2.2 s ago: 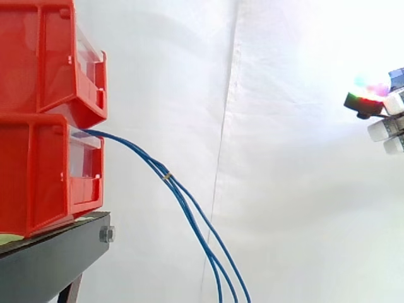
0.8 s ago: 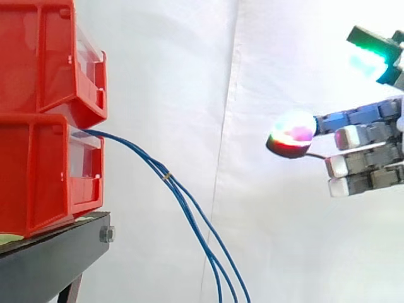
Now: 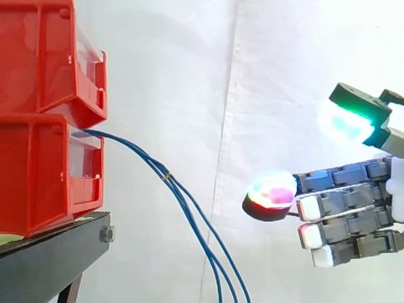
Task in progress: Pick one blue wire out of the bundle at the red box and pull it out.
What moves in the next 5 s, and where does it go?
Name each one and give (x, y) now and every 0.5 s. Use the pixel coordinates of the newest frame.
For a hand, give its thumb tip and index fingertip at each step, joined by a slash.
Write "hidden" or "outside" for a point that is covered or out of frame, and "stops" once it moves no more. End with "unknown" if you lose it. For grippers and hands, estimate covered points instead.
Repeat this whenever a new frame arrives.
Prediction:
five-fingered robot hand: (324, 117)/(250, 189) (305, 151)/(234, 220) (287, 184)/(219, 251) (257, 194)/(187, 261) (228, 175)/(156, 245) (216, 147)/(149, 211) (209, 129)/(143, 190) (206, 130)/(141, 190) (199, 147)/(132, 204) (188, 162)/(121, 214) (189, 155)/(123, 207)

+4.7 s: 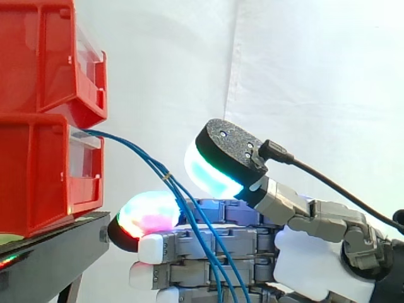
blue wire: (177, 192) (177, 192) (177, 192) (177, 192) (177, 192) (177, 192) (179, 191) (183, 190) stops
blue wire: (175, 193) (175, 193) (175, 193) (175, 193) (175, 193) (175, 193) (177, 192) (181, 191) stops
five-fingered robot hand: (188, 159)/(121, 211) (190, 153)/(124, 204) (185, 158)/(126, 199) (182, 151)/(123, 190) (179, 151)/(121, 186) (173, 164)/(122, 189) (171, 169)/(124, 190) (172, 163)/(129, 187) (173, 157)/(133, 184) (176, 153)/(136, 185) (174, 156)/(136, 185)

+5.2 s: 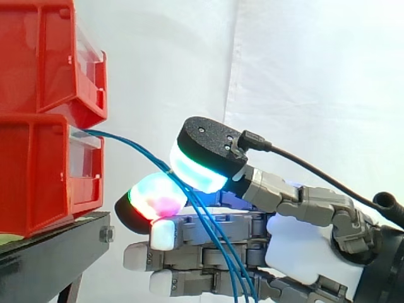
blue wire: (189, 187) (185, 188) (185, 189) (186, 189) (185, 190) (184, 190) (180, 190) (179, 191) (179, 191) (179, 191) (206, 163)
blue wire: (184, 189) (179, 192) (180, 191) (182, 191) (181, 191) (180, 191) (176, 192) (176, 192) (176, 192) (176, 192) (198, 167)
blue wire: (184, 189) (178, 193) (180, 192) (181, 192) (180, 192) (179, 192) (175, 193) (174, 193) (175, 193) (175, 193) (196, 169)
five-fingered robot hand: (173, 157)/(136, 185) (169, 167)/(133, 190) (169, 164)/(132, 185) (166, 161)/(130, 181) (164, 165)/(130, 181) (161, 171)/(130, 181) (160, 172)/(129, 182) (163, 168)/(131, 182) (163, 166)/(130, 182) (162, 165)/(128, 183) (165, 124)/(133, 144)

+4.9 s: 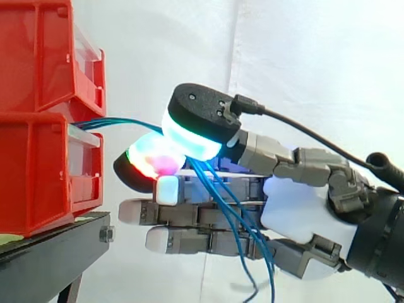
blue wire: (206, 163) (207, 163) (217, 161) (202, 173) (191, 180) (188, 181) (183, 181) (179, 182) (186, 179) (189, 177) (209, 169)
blue wire: (198, 167) (199, 167) (208, 167) (194, 177) (185, 183) (181, 183) (178, 183) (177, 183) (184, 181) (185, 180) (206, 170)
blue wire: (196, 169) (197, 169) (206, 168) (193, 178) (183, 184) (180, 184) (179, 185) (176, 187) (181, 185) (181, 184) (191, 179)
five-fingered robot hand: (165, 124)/(134, 144) (163, 124)/(129, 144) (167, 117)/(134, 143) (169, 122)/(131, 158) (168, 130)/(130, 166) (163, 143)/(130, 166) (160, 153)/(128, 163) (159, 161)/(125, 160) (164, 146)/(126, 160) (163, 146)/(128, 156) (172, 123)/(133, 140)

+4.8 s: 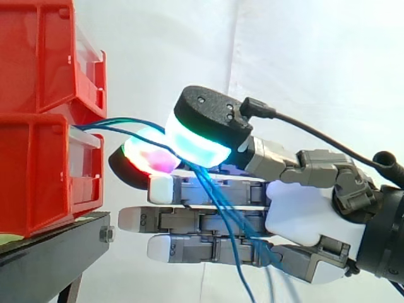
blue wire: (206, 172) (214, 165) (207, 168) (198, 172) (196, 172) (195, 171) (199, 169) (203, 167) (204, 166) stops
blue wire: (203, 172) (212, 165) (203, 169) (191, 173) (188, 173) (187, 173) (189, 171) (190, 169) (189, 167) (196, 166) (199, 165)
blue wire: (198, 175) (181, 185) (175, 188) (172, 189) (170, 189) (168, 189) (170, 189) (171, 188) stops
five-fingered robot hand: (169, 129)/(129, 140) (177, 115)/(138, 141) (175, 124)/(144, 145) (171, 136)/(137, 149) (170, 138)/(136, 149) (170, 137)/(136, 148) (171, 133)/(139, 146) (171, 129)/(145, 146) (172, 127)/(146, 144) (175, 119)/(148, 143) (175, 115)/(149, 144)

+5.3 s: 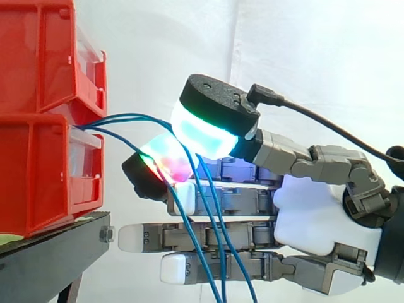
blue wire: (203, 164) (198, 174) (197, 174) (200, 173) (207, 172) (207, 172) (206, 172) (217, 175) (228, 178) (246, 171) (275, 151)
blue wire: (193, 165) (183, 175) (180, 178) (183, 178) (191, 175) (193, 174) (196, 174) (189, 180) (183, 186) (177, 191) (172, 196)
blue wire: (171, 189) (175, 188) (179, 187) (182, 186) (182, 186) (179, 187) stops
five-fingered robot hand: (174, 119)/(146, 145) (172, 142)/(137, 162) (172, 136)/(135, 163) (175, 126)/(138, 162) (176, 121)/(145, 159) (172, 129)/(144, 159) (173, 129)/(146, 160) (187, 138)/(165, 167) (201, 147)/(185, 174) (219, 146)/(205, 171) (244, 128)/(227, 153)

